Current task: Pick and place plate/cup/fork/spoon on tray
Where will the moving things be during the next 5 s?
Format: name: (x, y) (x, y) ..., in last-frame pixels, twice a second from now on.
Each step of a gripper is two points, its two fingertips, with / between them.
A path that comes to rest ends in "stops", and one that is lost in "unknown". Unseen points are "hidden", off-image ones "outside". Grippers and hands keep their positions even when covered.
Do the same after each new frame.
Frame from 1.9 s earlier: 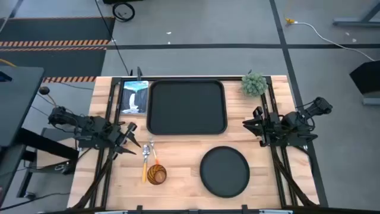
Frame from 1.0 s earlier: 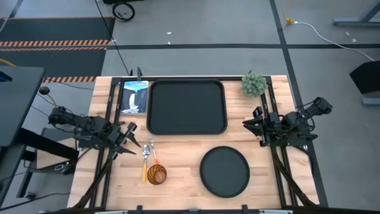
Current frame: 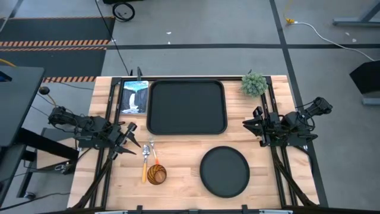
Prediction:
amber glass cup: (157, 174) (157, 174) (157, 174) (157, 174) (157, 174) (157, 174) (157, 174) (157, 174) (157, 174) (157, 173) (161, 167)
robot's left gripper: (141, 148)/(136, 154) (141, 146)/(137, 152) (145, 144)/(142, 149) (150, 157)/(147, 162) (151, 158)/(152, 164) (150, 162)/(153, 168) (152, 159)/(157, 167) (152, 161)/(156, 170) (153, 162)/(156, 169) (154, 164)/(155, 166) (157, 161)/(157, 161)
robot's right gripper: (245, 126)/(244, 123) (245, 125)/(245, 122) (252, 122)/(251, 118) (253, 111)/(253, 108) (249, 111)/(250, 108) (246, 110)/(247, 108) (245, 116)/(245, 114) stops

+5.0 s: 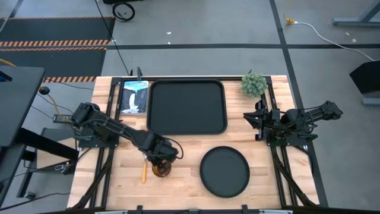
amber glass cup: (161, 167) (179, 140) (195, 111) (197, 109) (198, 107) (199, 105) (199, 105) (199, 105) (201, 103) (204, 99) (207, 95)
robot's left gripper: (157, 161)/(157, 161) (175, 135)/(175, 135) (190, 104)/(190, 105) (193, 99)/(193, 99) (194, 96)/(197, 99) (191, 103)/(192, 109) (189, 118)/(187, 123) (193, 117)/(192, 119) (195, 110)/(195, 111) (200, 106)/(200, 107) (203, 101)/(203, 102)

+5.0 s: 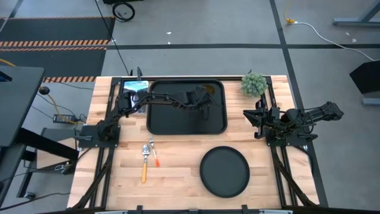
amber glass cup: (207, 95) (208, 92) (209, 90) (210, 89) (211, 87) (211, 87) (211, 86) stops
robot's left gripper: (203, 101)/(203, 102) (204, 98)/(203, 98) (204, 97)/(204, 98) (204, 95)/(204, 95) (206, 92)/(206, 93) (204, 92)/(204, 92) (204, 92)/(204, 92) (205, 88)/(205, 89) (206, 87)/(206, 87) (203, 92)/(203, 92) (198, 128)/(198, 128)

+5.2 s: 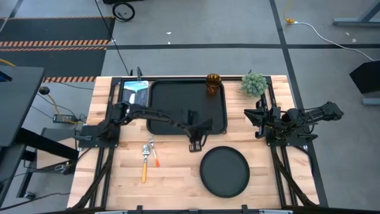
round black plate: (224, 172) (224, 172) (224, 172) (224, 171) (224, 171) (216, 177) (213, 169) (206, 139) (201, 112) stops
robot's left gripper: (198, 137)/(199, 138) (199, 147)/(201, 154) (203, 152)/(205, 157) (204, 154)/(206, 158) (204, 153)/(206, 156) (206, 153)/(206, 154) (204, 148)/(204, 148) (193, 118)/(193, 118) (186, 94)/(187, 94) (187, 96)/(188, 96) (184, 97)/(187, 100)

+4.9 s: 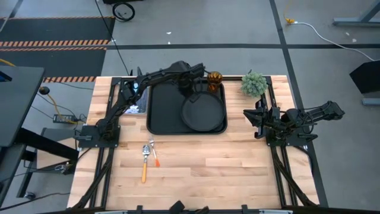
robot's left gripper: (185, 96)/(188, 98) (181, 107)/(181, 112) (171, 123)/(171, 128) (154, 139)/(157, 142) (155, 152)/(159, 153) (156, 152)/(160, 153) (154, 152)/(158, 153) (152, 154)/(156, 154) (154, 155)/(157, 155) stops
robot's right gripper: (245, 113)/(245, 111) (243, 114)/(243, 112) (243, 116)/(243, 114) (245, 114)/(245, 112) (247, 116)/(246, 114) (245, 116)/(245, 114) (246, 119)/(246, 117) (247, 121)/(246, 119) stops

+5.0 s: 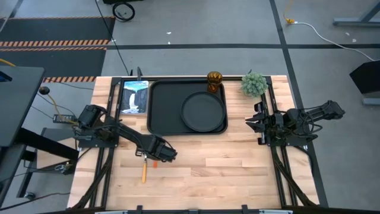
fork with orange handle: (156, 153) (159, 160) (166, 154) (170, 139) (172, 121) (173, 113) (175, 112) (177, 110) stops
robot's left gripper: (156, 156)/(157, 156) (159, 164)/(160, 164) (166, 157)/(167, 157) (170, 142)/(171, 142) (172, 123)/(173, 123) (173, 116)/(174, 116) (175, 112)/(176, 112) (179, 112)/(180, 112) (178, 113)/(179, 113) (178, 115)/(182, 115) (178, 141)/(181, 142)

